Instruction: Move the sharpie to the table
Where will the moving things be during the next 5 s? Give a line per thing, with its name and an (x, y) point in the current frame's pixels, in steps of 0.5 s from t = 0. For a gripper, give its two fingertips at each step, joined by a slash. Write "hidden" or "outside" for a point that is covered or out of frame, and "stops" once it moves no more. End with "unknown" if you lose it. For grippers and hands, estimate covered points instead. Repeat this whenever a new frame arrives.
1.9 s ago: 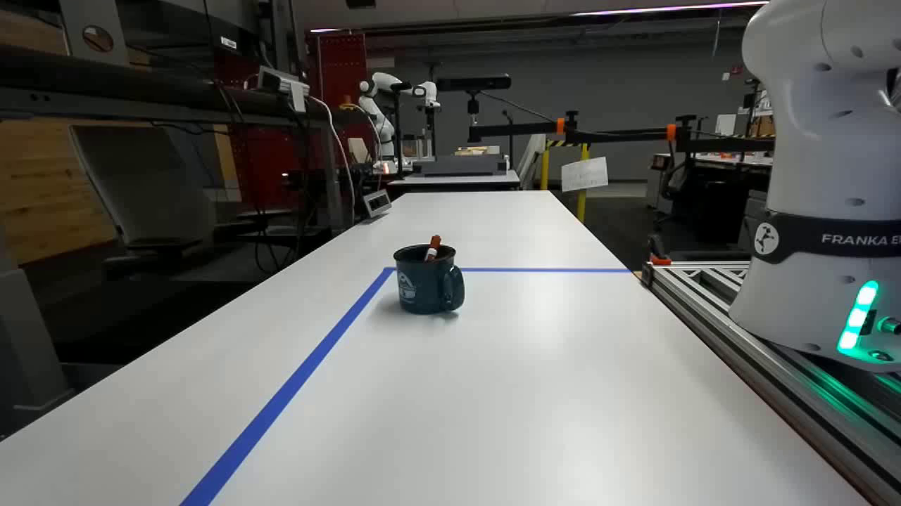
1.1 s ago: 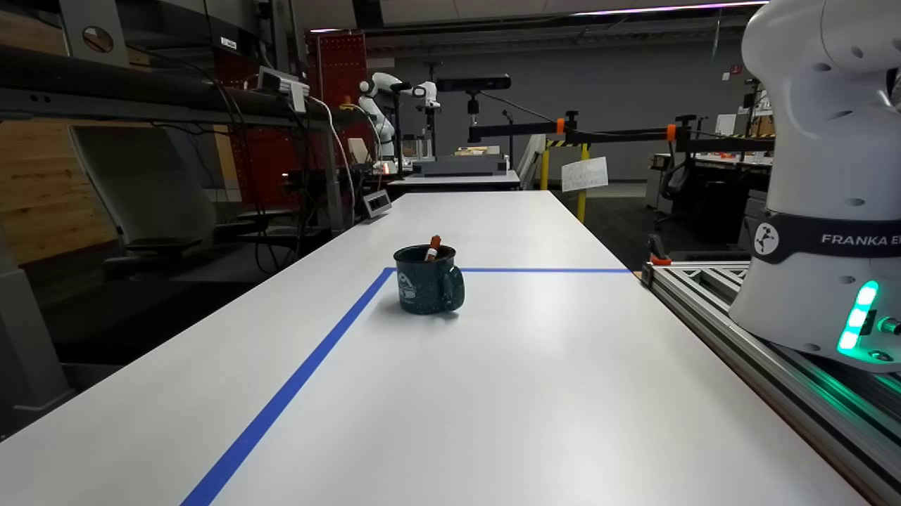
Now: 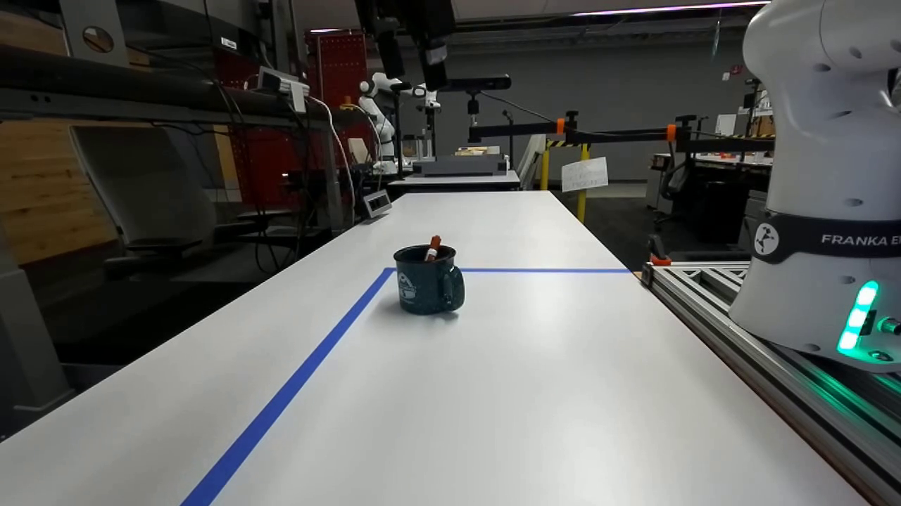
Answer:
gripper: (395, 76)/(434, 89) (379, 119)/(424, 138) (400, 166)/(443, 180) (415, 194)/(456, 206) (424, 215)/(457, 225) (431, 225)/(440, 228) (421, 233)/(432, 237) (419, 247)/(428, 250) (423, 255)/(434, 258) (427, 257)/(439, 260) (425, 253)/(432, 255)

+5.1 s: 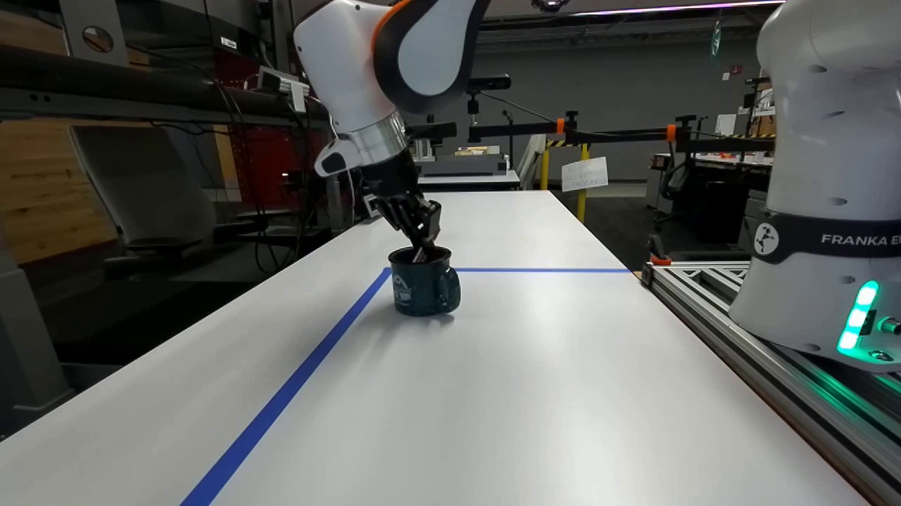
brown and white marker: (417, 259) (405, 215) (386, 225) (384, 281) (371, 325) (363, 351) (363, 356) (389, 369) (428, 387) (456, 400) (460, 401)
gripper: (422, 248)/(429, 250) (411, 192)/(419, 194) (390, 202)/(401, 205) (393, 263)/(404, 267) (379, 303)/(389, 308) (374, 336)/(383, 341) (373, 338)/(383, 343) (370, 338)/(399, 348) (362, 307)/(411, 324) (388, 220)/(418, 233) (405, 175)/(413, 186)

